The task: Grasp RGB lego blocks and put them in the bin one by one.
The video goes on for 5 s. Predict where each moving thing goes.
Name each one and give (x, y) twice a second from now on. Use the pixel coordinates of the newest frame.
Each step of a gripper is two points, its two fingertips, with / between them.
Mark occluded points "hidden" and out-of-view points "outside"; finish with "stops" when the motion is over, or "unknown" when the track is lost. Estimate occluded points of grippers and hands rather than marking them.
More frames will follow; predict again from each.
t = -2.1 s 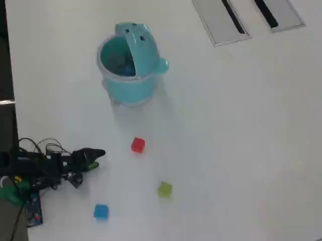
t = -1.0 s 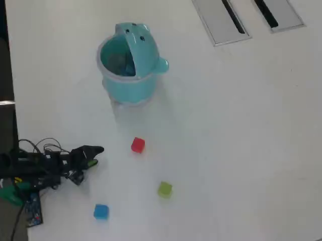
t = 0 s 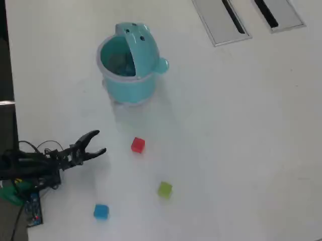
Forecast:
red block: (138, 145) (138, 145) (138, 145) (138, 145) (138, 146) (135, 148) (134, 149) (135, 148) (135, 148) (134, 146) (125, 129)
gripper: (100, 132)/(104, 145) (104, 134)/(108, 145) (119, 135)/(122, 146) (129, 131)/(133, 142) (138, 132)/(142, 143) (141, 134)/(145, 145) (134, 136)/(138, 146) (129, 140)/(133, 150) (134, 139)/(138, 149) (138, 141)/(141, 147) (127, 120)/(130, 126)

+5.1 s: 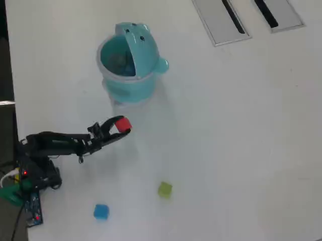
red block: (123, 125) (103, 100) (97, 77) (104, 62) (108, 51) hidden hidden hidden hidden hidden hidden
gripper: (125, 116)/(129, 123) (98, 87)/(104, 93) (94, 66)/(101, 71) (103, 55)/(110, 59) (109, 41)/(116, 43) (107, 45)/(114, 46) (113, 65)/(120, 68) (124, 104)/(129, 111) (122, 119)/(126, 131) (126, 135)/(128, 148) (132, 146)/(132, 159)

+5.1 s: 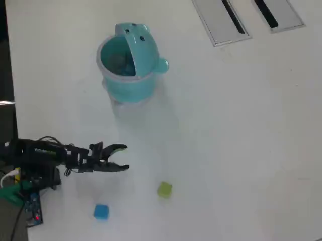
green block: (165, 190) (165, 190) (165, 190) (165, 190) (165, 190) (165, 192) (162, 191) (150, 169) (131, 139) (111, 112) (107, 91)
gripper: (130, 148)/(130, 161) (130, 152)/(129, 166) (139, 160)/(139, 172) (159, 172)/(157, 185) (166, 175)/(164, 188) (167, 186)/(165, 197) (169, 189)/(167, 197) (155, 164)/(155, 173) (135, 131)/(137, 139) (113, 104)/(118, 111) (106, 80)/(112, 87)

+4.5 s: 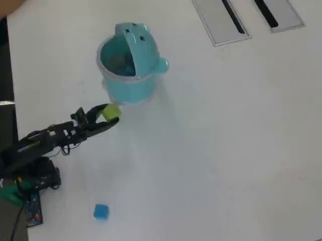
green block: (111, 112) (107, 91) (106, 69) (112, 56) (118, 60) (124, 69) (127, 72) stops
gripper: (113, 104)/(118, 111) (106, 80)/(112, 87) (105, 62)/(112, 66) (112, 45)/(119, 48) (110, 45)/(119, 49) (131, 64)/(139, 70) (139, 85)/(145, 93) (136, 117)/(140, 127) (131, 149)/(131, 162) (123, 172)/(122, 185) (117, 191)/(115, 205)

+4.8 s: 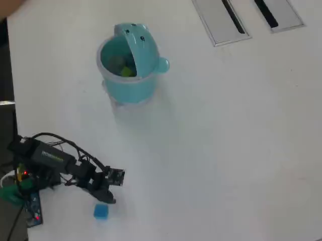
blue block: (101, 212) (101, 212) (101, 212) (101, 212) (101, 212) (101, 212) (101, 212) (103, 211) (111, 201) (122, 176) (133, 151)
gripper: (120, 184)/(118, 198) (116, 195)/(113, 209) (114, 201)/(110, 216) (113, 205)/(109, 220) (111, 208)/(107, 222) (104, 204)/(101, 218) (104, 202)/(101, 216) (106, 208)/(104, 216) (118, 201)/(117, 209) (140, 180)/(141, 187) (144, 152)/(145, 159)

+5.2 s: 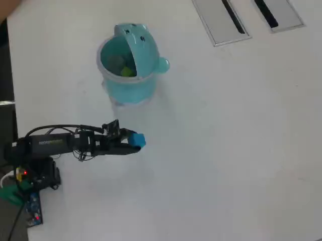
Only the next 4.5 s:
blue block: (137, 141) (121, 103) (108, 68) (106, 48) (106, 48) (110, 52) hidden hidden hidden hidden
gripper: (140, 134)/(142, 141) (131, 100)/(135, 104) (108, 61)/(113, 64) (108, 44)/(114, 46) (106, 43)/(112, 45) (110, 48)/(117, 50) (108, 46)/(117, 48) (113, 56)/(121, 61) (117, 81)/(124, 88) (110, 104)/(116, 113)

